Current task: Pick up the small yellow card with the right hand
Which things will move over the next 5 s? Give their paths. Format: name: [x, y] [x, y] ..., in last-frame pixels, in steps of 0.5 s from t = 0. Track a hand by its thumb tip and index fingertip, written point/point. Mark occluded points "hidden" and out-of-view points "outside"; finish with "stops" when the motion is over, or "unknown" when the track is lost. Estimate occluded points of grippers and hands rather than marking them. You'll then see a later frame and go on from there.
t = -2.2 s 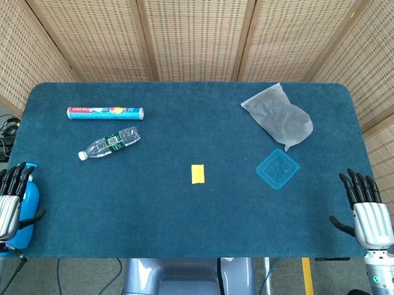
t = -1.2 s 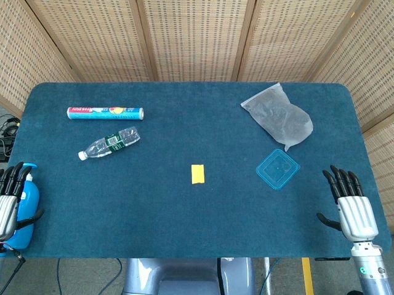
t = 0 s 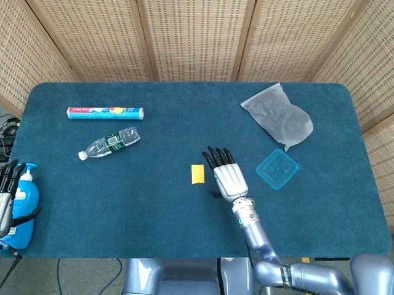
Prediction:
right robot hand: [211, 192]/[203, 152] [201, 192]/[194, 154] [197, 189]/[191, 154] [196, 186]/[191, 152] [197, 183]/[192, 152] [199, 179]/[196, 149] [203, 181]/[198, 151] [206, 186]/[199, 154] [201, 190]/[196, 159] [198, 187]/[196, 166] [196, 185]/[195, 167]

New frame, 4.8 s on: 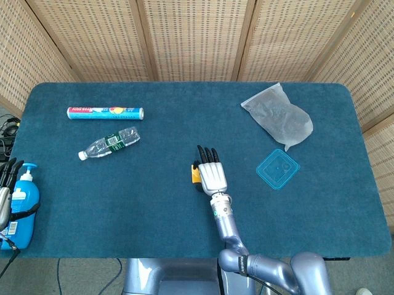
small yellow card: [198, 173] [198, 173] [198, 171] [198, 171] [198, 171] [198, 171] [198, 170] [197, 169] [196, 165] [194, 157] [196, 146]
right robot hand: [196, 186]/[195, 168] [196, 184]/[196, 165] [198, 179]/[198, 168] [199, 179]/[199, 171] [200, 179]/[200, 174] [201, 179]/[201, 176] [200, 178]/[201, 174] [199, 175]/[200, 170] [196, 166]/[196, 162] [194, 155]/[194, 151] [199, 144]/[200, 140]

